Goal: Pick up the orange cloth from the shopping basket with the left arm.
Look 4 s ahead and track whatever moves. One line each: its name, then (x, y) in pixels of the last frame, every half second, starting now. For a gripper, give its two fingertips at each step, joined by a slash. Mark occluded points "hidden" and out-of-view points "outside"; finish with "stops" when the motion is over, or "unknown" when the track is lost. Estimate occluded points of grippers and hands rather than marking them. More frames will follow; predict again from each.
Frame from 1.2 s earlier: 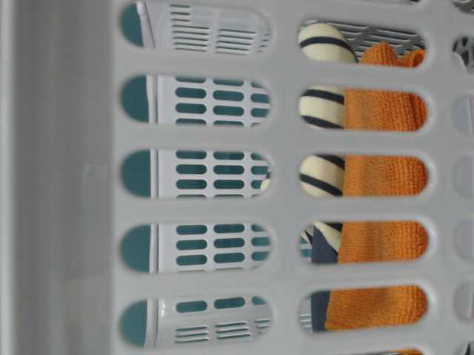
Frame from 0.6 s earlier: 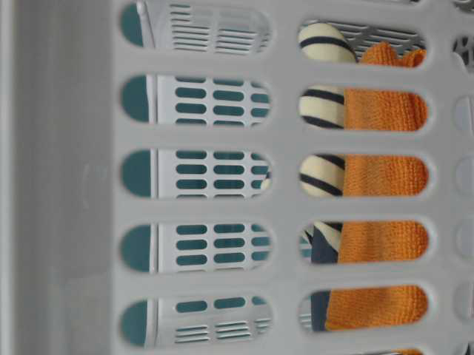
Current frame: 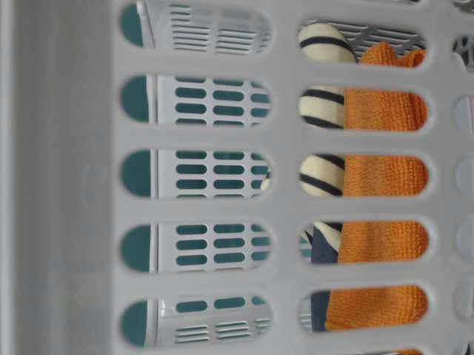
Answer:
orange cloth: (387, 203) (387, 203) (389, 209) (380, 212) hidden hidden hidden hidden hidden
black robot gripper: outside (286, 184)/(284, 203) (433, 191)/(429, 209) (403, 200)/(400, 211) outside outside outside outside outside

